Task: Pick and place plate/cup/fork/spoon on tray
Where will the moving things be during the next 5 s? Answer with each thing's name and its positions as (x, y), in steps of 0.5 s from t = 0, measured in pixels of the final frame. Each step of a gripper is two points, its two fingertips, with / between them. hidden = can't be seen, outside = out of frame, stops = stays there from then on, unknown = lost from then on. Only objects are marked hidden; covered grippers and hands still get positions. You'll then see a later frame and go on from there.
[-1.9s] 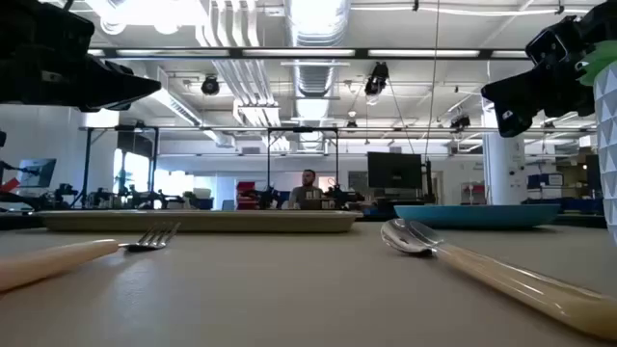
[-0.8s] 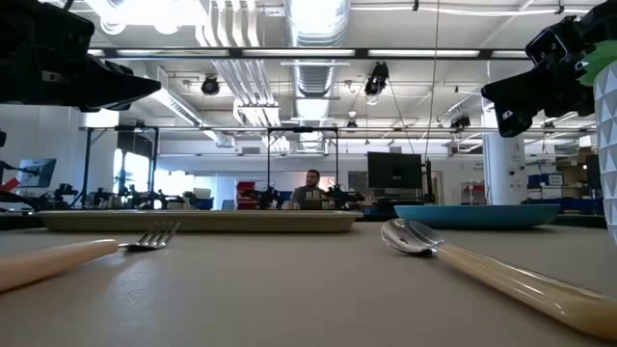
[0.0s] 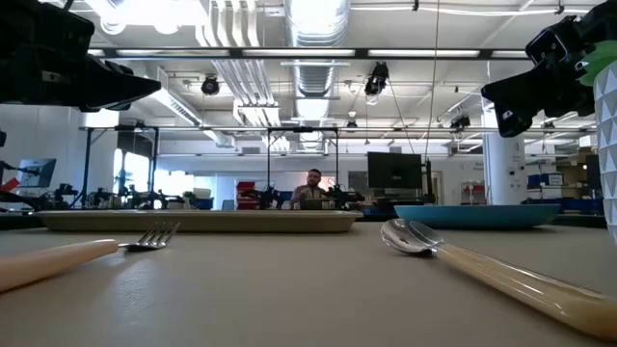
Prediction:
robot's left gripper: (155, 87)/(155, 87) (155, 87)/(155, 87) (156, 86)/(156, 86) outside outside outside outside outside outside stops
robot's right gripper: (482, 119)/(482, 119) (477, 112)/(477, 112) (466, 54)/(466, 54) (461, 62)/(461, 62) (451, 13)/(451, 14) (443, 57)/(450, 61) (452, 114)/(458, 114) (464, 165)/(470, 164) (487, 199)/(494, 199) (475, 203)/(483, 203) (453, 213)/(461, 214)

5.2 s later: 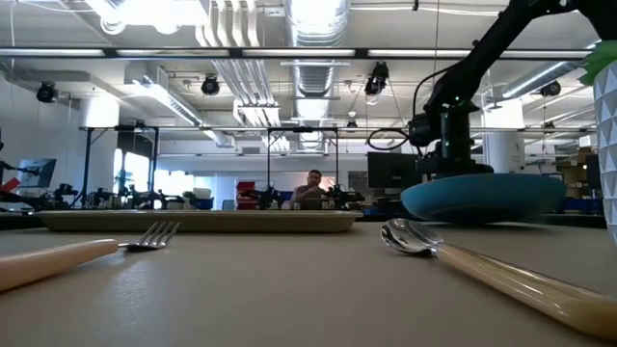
blue plate: (483, 199) (488, 216) (488, 216) (487, 216) (486, 216) (486, 216) (486, 216) (485, 216) (474, 215) (433, 202) (394, 155)
robot's right gripper: (452, 218)/(460, 218) (448, 192)/(456, 192) (452, 201)/(459, 202) (460, 208)/(466, 209) (459, 214)/(463, 215) (451, 199)/(454, 201) (463, 209)/(464, 210) (463, 221)/(465, 222) (466, 228)/(466, 228) (448, 209)/(448, 209) (423, 148)/(423, 148)

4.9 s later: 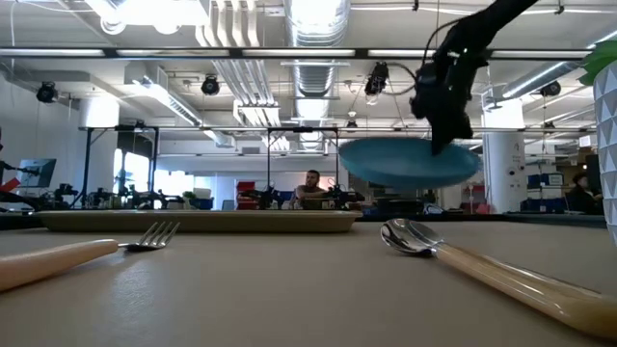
blue plate: (410, 163) (331, 121) (237, 109) (217, 137) (257, 187) (264, 196) (218, 185) (187, 194) (175, 199) (167, 202) (168, 209)
robot's right gripper: (433, 161)/(433, 161) (368, 137)/(368, 137) (286, 135)/(286, 135) (252, 154)/(252, 154) (300, 185)/(300, 185) (309, 197)/(309, 197) (272, 190)/(272, 190) (248, 207)/(248, 207) (242, 202)/(244, 204) (233, 179)/(239, 185) (242, 163)/(246, 171)

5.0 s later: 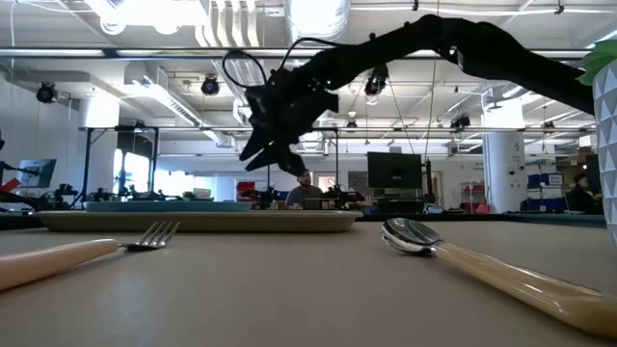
robot's right gripper: (242, 163)/(246, 171) (271, 89)/(274, 98) outside/(322, 11) outside (376, 52)/(385, 63) (434, 38)/(452, 49) (444, 178)/(469, 184) (456, 224)/(480, 227) (374, 183)/(403, 193) (379, 223)/(435, 232) (401, 260)/(462, 265)

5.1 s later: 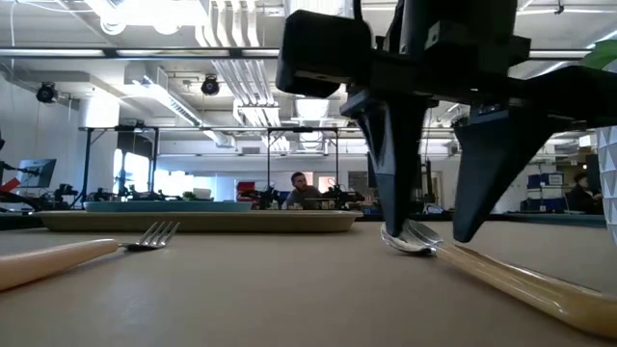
spoon with wood-coloured handle: (503, 276) (503, 276) (501, 273) (496, 268) (395, 195) (308, 160) (316, 159) (319, 174) (319, 190) hidden hidden
robot's right gripper: (387, 254)/(448, 261) (398, 266)/(465, 274) (415, 300)/(482, 304) (435, 302)/(443, 302) (359, 203)/(364, 204) (297, 167)/(300, 168) (311, 162)/(313, 162) (318, 181)/(321, 181) (316, 202)/(318, 203) (303, 232)/(305, 233) (302, 233)/(310, 235)

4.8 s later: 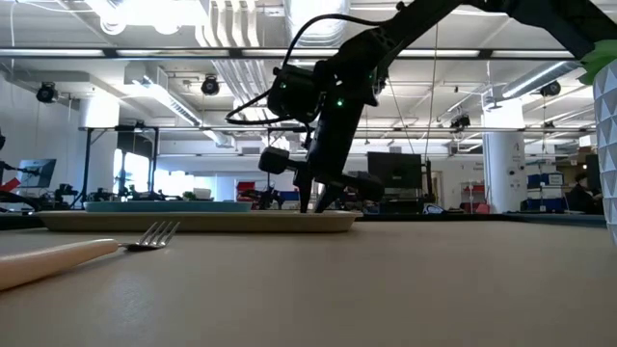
robot's left gripper: outside outside outside outside outside outside outside outside (50, 22)/(37, 3) outside (8, 28)/outside
robot's right gripper: (304, 233)/(307, 234) (296, 228)/(309, 232) (267, 148)/(277, 152) (245, 88)/(256, 94) (139, 97)/(171, 119) (65, 136)/(117, 170) (133, 24)/(144, 35) outside outside outside outside

